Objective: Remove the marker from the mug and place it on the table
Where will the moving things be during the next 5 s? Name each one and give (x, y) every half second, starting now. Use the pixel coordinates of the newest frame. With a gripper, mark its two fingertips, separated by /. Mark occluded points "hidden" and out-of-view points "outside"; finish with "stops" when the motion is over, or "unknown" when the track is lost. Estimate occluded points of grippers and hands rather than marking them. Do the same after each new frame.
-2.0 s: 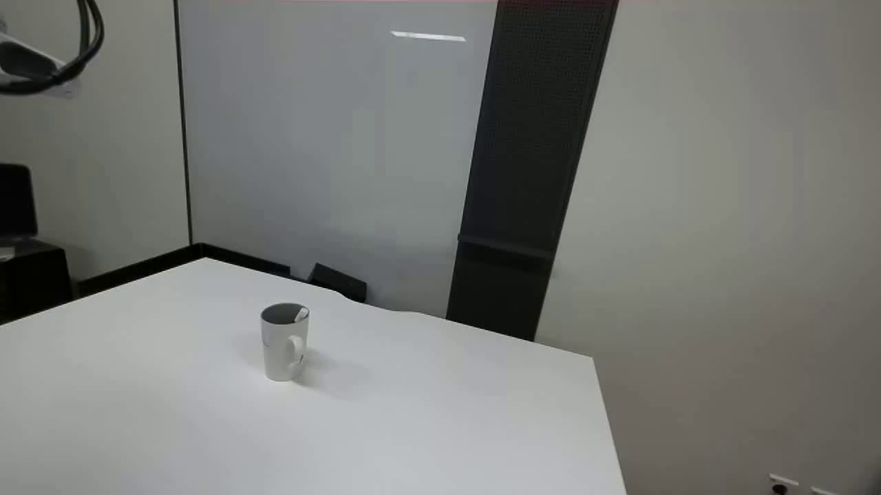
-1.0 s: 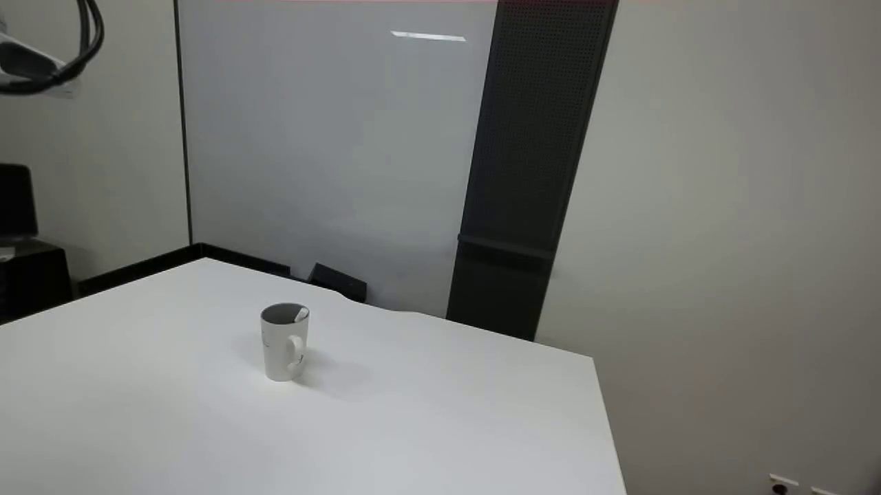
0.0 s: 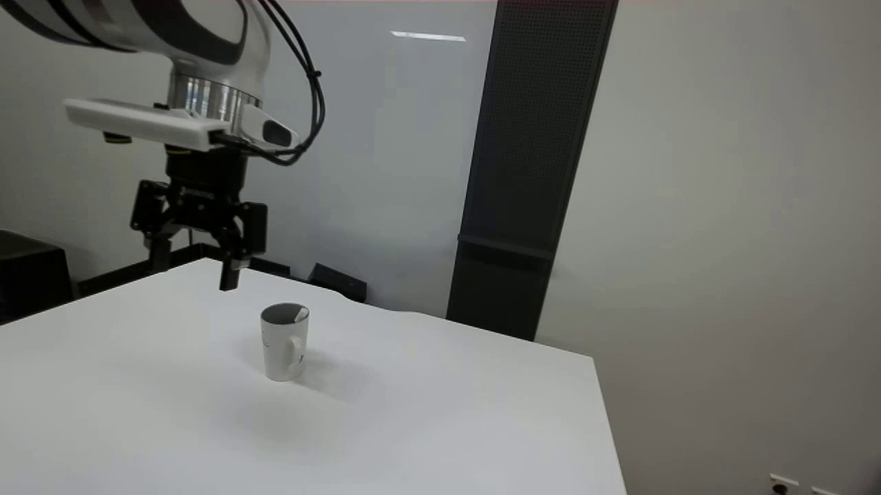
gripper: (227, 288)/(162, 272) (312, 295)/(259, 280) (363, 305)/(317, 290) (351, 310)/(309, 296) (337, 309)/(297, 292) (331, 317)/(294, 296) (328, 324)/(293, 301) (323, 323)/(288, 301) (322, 321)/(287, 299) (314, 315)/(292, 302) (308, 301)/(303, 297)

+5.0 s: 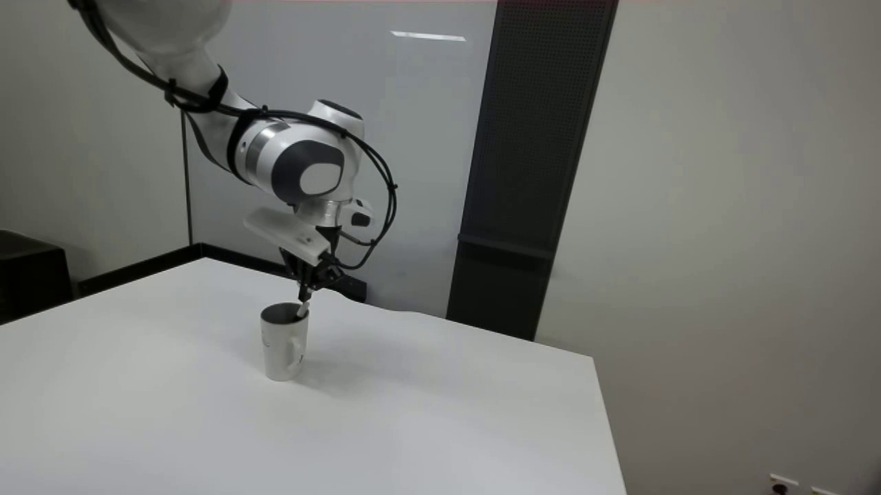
black and white marker: (293, 333) (297, 324) (290, 338) (290, 338) (291, 338) (291, 338) (292, 337) (299, 323) (308, 298) (317, 274) (317, 297)
gripper: (308, 301)/(303, 297) (314, 305)/(300, 296) (322, 310)/(291, 293) (326, 310)/(288, 291) (325, 314)/(290, 298) (319, 313)/(299, 305) (316, 309)/(306, 305) (320, 301)/(310, 297) (333, 268)/(323, 264) (341, 236)/(330, 233) (346, 252)/(334, 249)

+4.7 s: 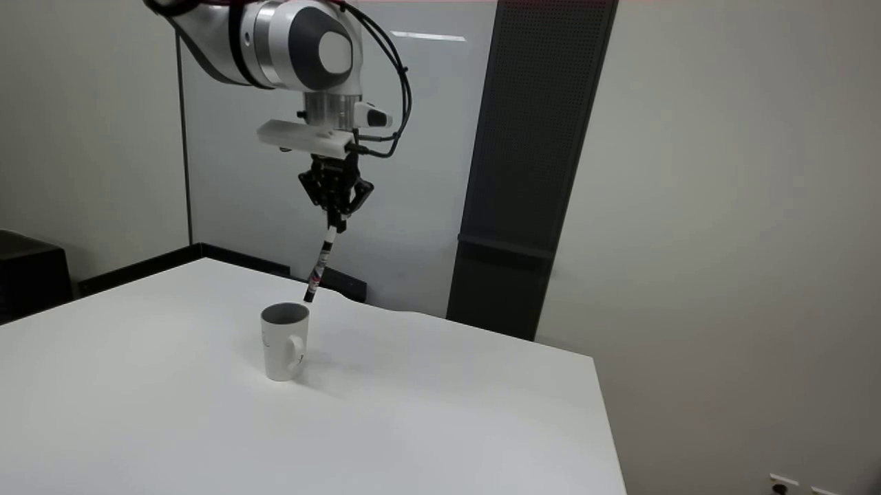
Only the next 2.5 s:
black and white marker: (321, 263) (315, 327) (308, 391) (281, 445) (280, 463) (285, 483)
gripper: (344, 231)/(333, 229) (350, 278)/(338, 275) (347, 349)/(335, 345) (329, 405)/(316, 399) (326, 424)/(311, 417) (363, 375)/(326, 363)

